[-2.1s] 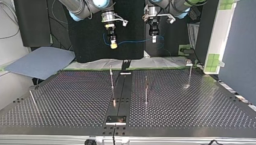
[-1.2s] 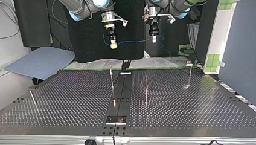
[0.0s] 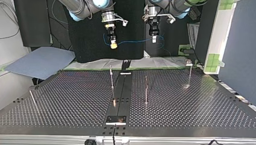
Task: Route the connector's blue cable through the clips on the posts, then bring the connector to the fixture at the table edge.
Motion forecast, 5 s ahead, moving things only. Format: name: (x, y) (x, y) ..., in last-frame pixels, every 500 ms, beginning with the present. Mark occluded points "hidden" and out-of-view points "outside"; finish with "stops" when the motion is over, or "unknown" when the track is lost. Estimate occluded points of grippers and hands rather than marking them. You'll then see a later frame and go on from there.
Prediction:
thin blue cable: (147, 40) (147, 40) (148, 40) (149, 39) (150, 40) (151, 45) (150, 50) (148, 56) (144, 62) (142, 67) (142, 72)
robot's left gripper: (154, 42) (154, 41) (154, 41) (154, 41) (155, 41) (159, 45) (161, 51) (162, 55) (161, 64) (164, 70) (165, 77)
robot's right gripper: (114, 46) (114, 46) (115, 46) (124, 42) (124, 42) (124, 50) (121, 58) (115, 62) (108, 67) (102, 73) (104, 77)

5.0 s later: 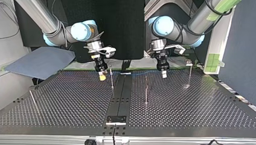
thin blue cable: (142, 72) (142, 75) (141, 77) (141, 78) (140, 79) (140, 83) stops
robot's left gripper: (165, 77) (166, 80) (164, 83) (165, 88) (165, 91) (166, 96) (167, 99) (168, 101) (166, 100) (167, 100) (165, 99)
robot's right gripper: (104, 77) (103, 78) (102, 79) (100, 79) (99, 82) (98, 89) (97, 93) (96, 95) stops

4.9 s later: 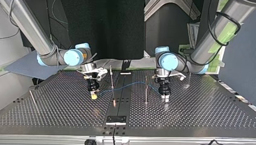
robot's left gripper: (166, 100) (167, 95) (165, 91) (162, 85) (156, 75) (155, 70) (150, 71) (152, 70) (152, 70) (148, 69) (138, 71)

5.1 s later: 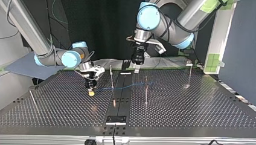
robot's left gripper: (135, 70) (135, 71) (136, 76) (133, 78) (135, 82) (135, 83) (136, 86) (134, 89) (136, 89) stops

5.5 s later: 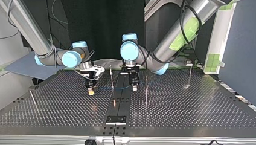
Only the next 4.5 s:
thin blue cable: (136, 84) (136, 84) (136, 83) (135, 81) (134, 79) (132, 74) (132, 71) (132, 69) stops
robot's left gripper: (135, 90) (137, 89) (136, 89) (134, 86) (133, 82) (129, 75) (130, 71) (131, 67) (130, 66) (130, 65)
robot's right gripper: (93, 91) (93, 91) (93, 91) (93, 88) (95, 85) (94, 81) (95, 75) (94, 73) (95, 66) (95, 64)

